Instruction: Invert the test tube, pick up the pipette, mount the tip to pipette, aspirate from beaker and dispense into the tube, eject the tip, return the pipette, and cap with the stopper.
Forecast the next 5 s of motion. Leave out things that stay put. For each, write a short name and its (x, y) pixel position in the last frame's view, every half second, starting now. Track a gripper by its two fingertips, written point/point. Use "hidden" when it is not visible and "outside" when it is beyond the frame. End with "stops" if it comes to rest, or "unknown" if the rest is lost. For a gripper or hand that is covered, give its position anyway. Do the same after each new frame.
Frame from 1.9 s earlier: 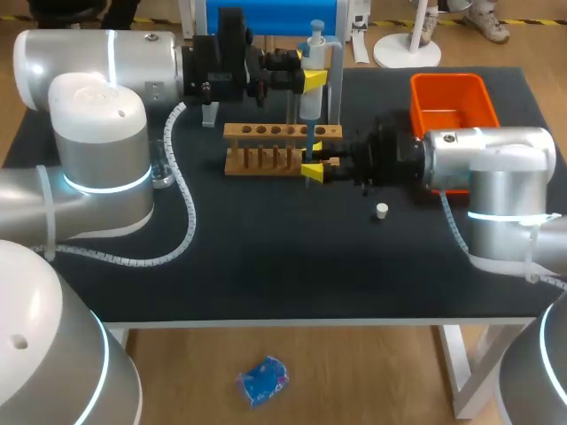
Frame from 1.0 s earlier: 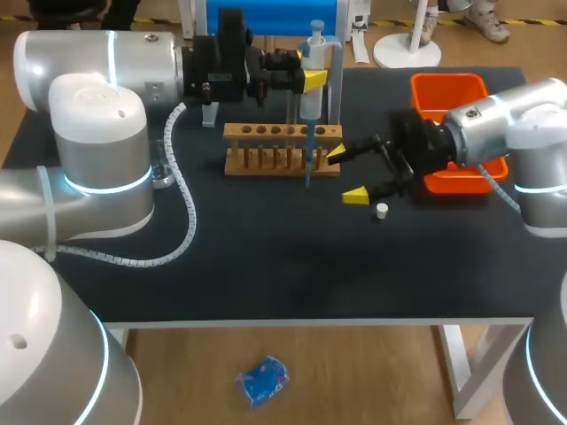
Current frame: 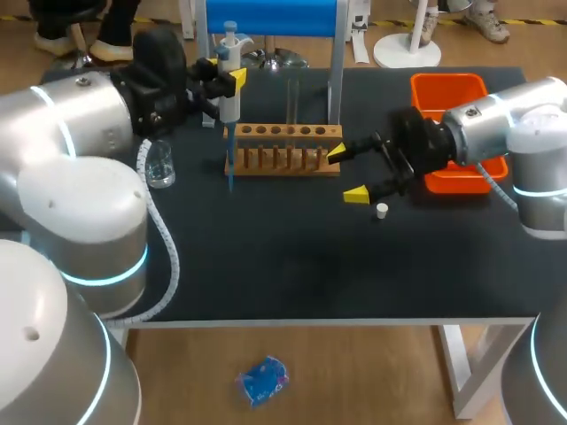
white pipette with blue tip: (230, 91) (232, 96) (209, 87) (180, 75) (151, 63) (143, 59) (140, 58) (138, 59) (137, 64) (133, 66) (132, 66)
robot's left gripper: (232, 64)/(243, 71) (234, 69)/(245, 75) (198, 51)/(210, 57) (154, 41)/(166, 47) (143, 36)/(154, 42) (144, 37)/(152, 44) (142, 36)/(148, 44) (141, 37)/(146, 45) (139, 43)/(145, 51) (134, 44)/(139, 52) (133, 44)/(138, 52)
robot's right gripper: (340, 197)/(324, 164) (340, 197)/(325, 164) (340, 197)/(324, 164) (340, 197)/(325, 164) (340, 197)/(324, 164) (340, 197)/(324, 164) (340, 197)/(324, 164) (340, 197)/(324, 164) (334, 196)/(321, 162) (282, 203)/(281, 168) (245, 207)/(251, 171)

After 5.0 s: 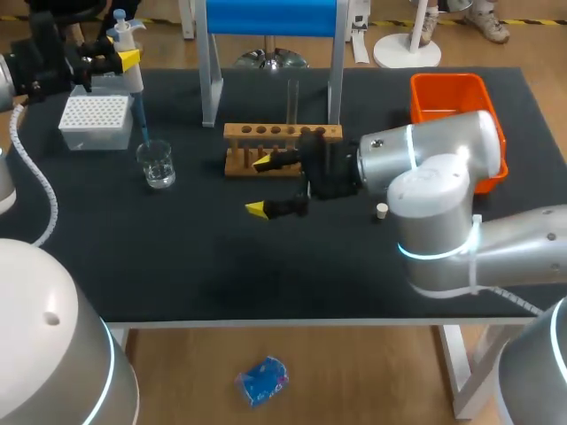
white pipette with blue tip: (132, 66) (132, 66) (132, 66) (132, 66) (132, 67) (135, 75) (137, 82) (139, 89) (140, 96) (140, 101) (140, 103)
robot's left gripper: (133, 44)/(138, 52) (133, 44)/(138, 52) (133, 44)/(138, 52) (133, 44)/(138, 52) (133, 44)/(138, 52) (134, 45)/(139, 52) (138, 56)/(143, 63) (141, 66)/(146, 74) (141, 73)/(146, 80) (142, 80)/(147, 87) (141, 81)/(146, 88)
robot's right gripper: (245, 207)/(251, 171) (233, 206)/(242, 169) (204, 200)/(216, 167) (183, 201)/(197, 169) (170, 201)/(185, 169) stops

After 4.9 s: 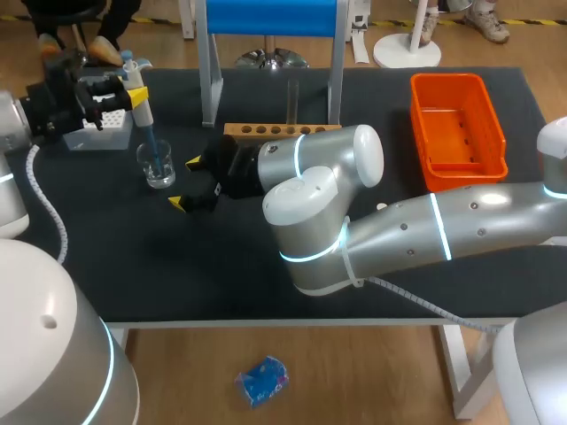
robot's right gripper: (169, 201)/(184, 169) (169, 201)/(184, 169) (163, 194)/(176, 162) (166, 173)/(175, 138) (191, 140)/(195, 108) (211, 92)/(211, 88) (183, 69)/(183, 69) (172, 62)/(172, 62) (164, 58)/(164, 58) (138, 41)/(138, 41) (121, 37)/(121, 36)

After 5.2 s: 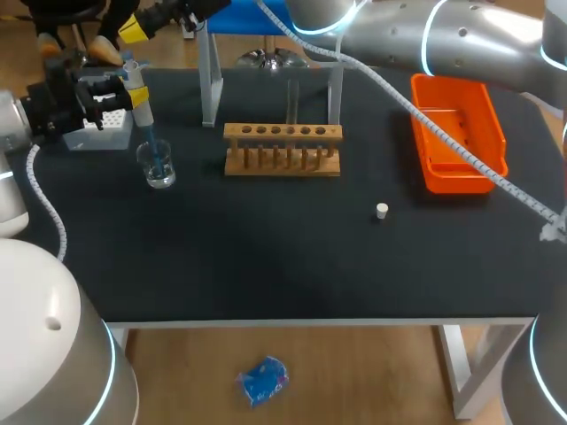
robot's right gripper: (119, 40)/(119, 40) (117, 45)/(117, 45) (119, 48)/(119, 48) (119, 51)/(119, 51) (120, 54)/(120, 54) (123, 59)/(123, 59) (124, 63)/(124, 63) (121, 59)/(121, 59) (119, 50)/(119, 50) (118, 38)/(118, 38) (150, 46)/(142, 30)

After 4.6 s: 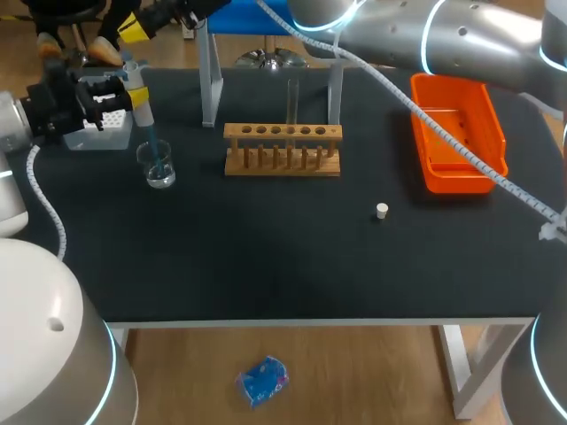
robot's right gripper: (119, 39)/(119, 38) (163, 51)/(154, 31) (239, 68)/(228, 38) (297, 80)/(289, 48) (324, 96)/(317, 67) (321, 104)/(316, 77) (311, 103)/(305, 78) (305, 105)/(298, 82) stops

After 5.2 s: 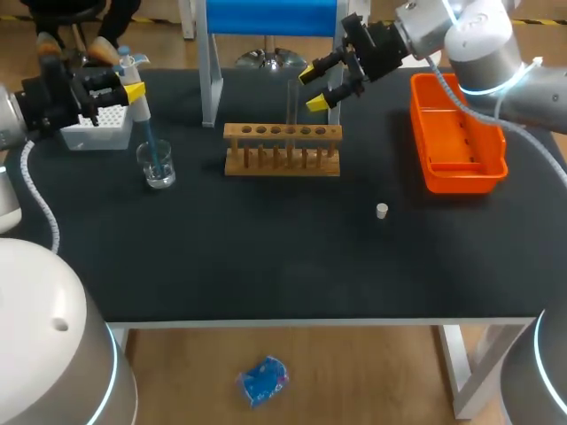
white pipette with blue tip: (137, 98) (134, 86) (134, 81) (140, 60) (171, 21) (228, 2) (281, 4) (287, 5) (287, 6) (294, 7) (294, 11)
robot's left gripper: (138, 76)/(143, 84) (136, 61)/(141, 69) (137, 62)/(142, 70) (137, 34)/(142, 43) outside outside outside outside outside outside outside

